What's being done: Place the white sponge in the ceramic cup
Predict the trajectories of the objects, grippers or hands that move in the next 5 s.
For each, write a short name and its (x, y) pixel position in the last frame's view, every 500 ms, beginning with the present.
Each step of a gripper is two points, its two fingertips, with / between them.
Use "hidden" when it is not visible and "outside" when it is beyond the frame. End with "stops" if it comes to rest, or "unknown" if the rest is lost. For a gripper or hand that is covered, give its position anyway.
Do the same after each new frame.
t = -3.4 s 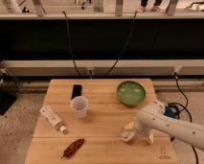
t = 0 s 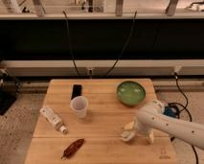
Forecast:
white sponge: (128, 135) (129, 135) (129, 135) (130, 136) (133, 140) (133, 140) (132, 137) (131, 133) (129, 129) (128, 126) (126, 122)
robot's right gripper: (149, 141)/(127, 132) (149, 141)/(127, 132) (148, 141)/(127, 132) (150, 141)/(128, 133) (151, 141)/(128, 133) (150, 143)/(127, 135) (143, 142)/(130, 138) (138, 141)/(136, 140) (138, 135)/(136, 134) (136, 129)/(134, 128) (134, 124)/(132, 124)

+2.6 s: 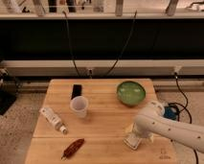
white sponge: (133, 140) (132, 136) (130, 133) (129, 129) (127, 125) (126, 121) (124, 117) (123, 113) (121, 109) (117, 108) (113, 107)
robot's right gripper: (149, 143)/(126, 136) (141, 142)/(132, 139) (138, 140)/(136, 139) (137, 134)/(136, 134) (135, 128)/(134, 127) (133, 123)/(132, 123) (129, 117)/(128, 117) (126, 113)/(124, 113) (121, 110)/(119, 110) (114, 108)/(113, 108) (106, 107)/(104, 107)

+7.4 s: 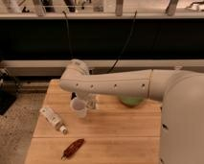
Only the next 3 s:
white sponge: (91, 102) (88, 102) (82, 102) (80, 102) (79, 103) (79, 106) (79, 107)
robot's right gripper: (94, 103)/(93, 103) (91, 103)/(89, 103) (86, 102)/(84, 102) (86, 100)/(80, 101) (91, 99)/(72, 103) (91, 99)/(69, 103) (92, 98)/(69, 102)

